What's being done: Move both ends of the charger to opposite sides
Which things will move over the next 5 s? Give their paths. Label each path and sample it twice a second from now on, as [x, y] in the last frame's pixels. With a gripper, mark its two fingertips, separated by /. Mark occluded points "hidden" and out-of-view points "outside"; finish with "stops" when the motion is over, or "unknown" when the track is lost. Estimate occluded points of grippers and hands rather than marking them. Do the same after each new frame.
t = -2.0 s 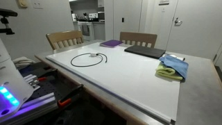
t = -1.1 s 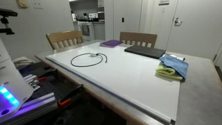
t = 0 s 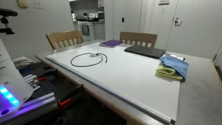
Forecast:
gripper: outside [86, 9]/[79, 9] [90, 19]/[84, 18] [93, 27]/[89, 26] [95, 33]/[92, 31] [95, 37]/[94, 35] [94, 41]/[94, 38] [92, 44]/[93, 41] [91, 44]/[92, 41] [90, 47]/[91, 43] [92, 52]/[92, 48]

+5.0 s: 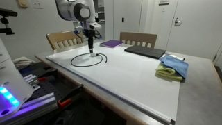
white charger with black cable: [89, 59] [90, 59] [90, 58] [92, 59] [93, 59] [95, 59] [97, 60] [98, 61] [99, 62] [99, 64] [98, 65]
gripper: [92, 52]/[92, 48] [94, 55]/[94, 51] [95, 55]/[95, 52] [100, 55]/[101, 52] [101, 54]/[101, 51] [108, 54]/[110, 52] [114, 57]/[118, 54] [113, 58]/[118, 55] [116, 61]/[123, 58] [115, 65]/[124, 63] [114, 66]/[123, 65]

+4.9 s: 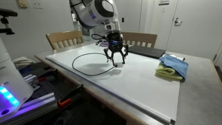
gripper: [115, 65]/[124, 63] [114, 69]/[123, 69] [120, 70]/[128, 72] [122, 73]/[128, 76] [121, 72]/[128, 75] [117, 63]/[130, 65] [112, 55]/[127, 55] [105, 50]/[119, 52] [99, 53]/[113, 55] [97, 52]/[111, 55] [97, 54]/[110, 56]

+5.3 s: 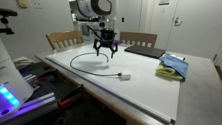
gripper: [98, 56]/[111, 58] [100, 58]/[112, 60] [101, 59]/[113, 60] [101, 61]/[113, 62] [104, 61]/[112, 62] [107, 61]/[108, 61] [107, 61]/[108, 61] [107, 62]/[108, 62] [108, 60]/[109, 60] [108, 54]/[109, 54] [108, 52]/[108, 52]

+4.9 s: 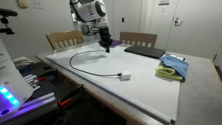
gripper: [108, 52]/[108, 52] [107, 50]/[107, 50] [104, 45]/[104, 45] [103, 44]/[103, 44] [103, 44]/[103, 44] [97, 41]/[97, 41] [103, 42]/[101, 41] [104, 44]/[103, 44] [102, 46]/[103, 45] [102, 48]/[104, 46] [102, 51]/[104, 48]

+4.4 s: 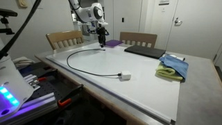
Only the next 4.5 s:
gripper: [103, 48]/[104, 46] [102, 50]/[104, 48] [102, 51]/[104, 49] [103, 50]/[104, 50] [102, 49]/[102, 49] [97, 43]/[97, 43] [96, 43]/[96, 42] [86, 40]/[86, 40] [80, 41]/[79, 41] [84, 40]/[80, 40]

